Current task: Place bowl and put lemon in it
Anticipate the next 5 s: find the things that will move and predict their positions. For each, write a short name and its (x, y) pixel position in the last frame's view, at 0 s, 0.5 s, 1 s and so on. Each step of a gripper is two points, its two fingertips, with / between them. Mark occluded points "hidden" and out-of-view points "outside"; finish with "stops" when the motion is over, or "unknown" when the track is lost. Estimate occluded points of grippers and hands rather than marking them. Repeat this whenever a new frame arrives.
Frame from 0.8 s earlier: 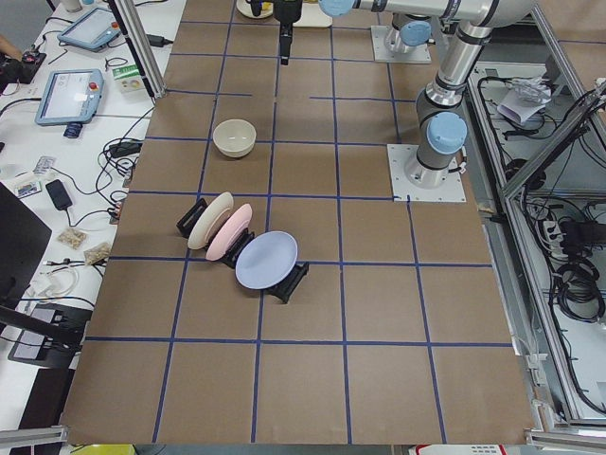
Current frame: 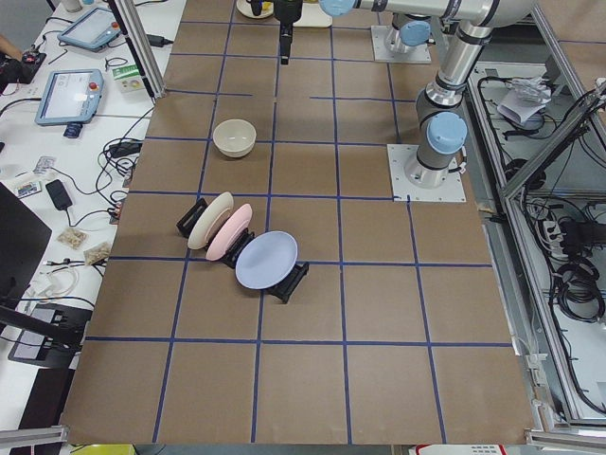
cream bowl: (234, 137) (234, 137) (234, 137) (234, 137) (234, 137) (235, 136) (236, 134) (241, 120) (248, 96) (258, 82) (273, 85)
right gripper: (284, 64)/(285, 58) (269, 95)/(270, 88) (255, 126)/(254, 118) (244, 149)/(243, 139) (236, 162)/(237, 151) (235, 159)/(236, 151) (236, 153)/(237, 147) (241, 136)/(242, 132) (250, 112)/(250, 108) (261, 98)/(261, 94) (276, 100)/(276, 97)

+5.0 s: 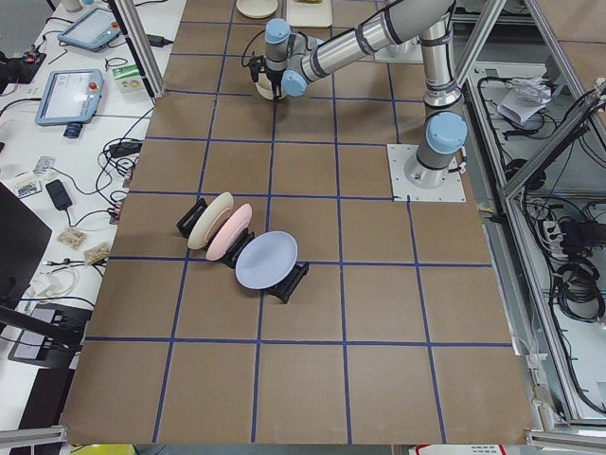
yellow lemon: hidden hidden hidden (268, 22) (268, 41) (269, 60) (269, 74) (270, 81) (271, 84) stops
right gripper: (276, 100)/(276, 97) (277, 106)/(277, 97) (283, 86)/(283, 77) (287, 66)/(288, 59) (286, 65)/(286, 58) stops
left gripper: outside outside outside (266, 29)/(267, 21) (267, 48)/(268, 40) (268, 67)/(269, 59) (268, 81)/(269, 72) (269, 87)/(270, 78) (268, 74)/(269, 66) (267, 55)/(267, 47) (260, 22)/(261, 15)

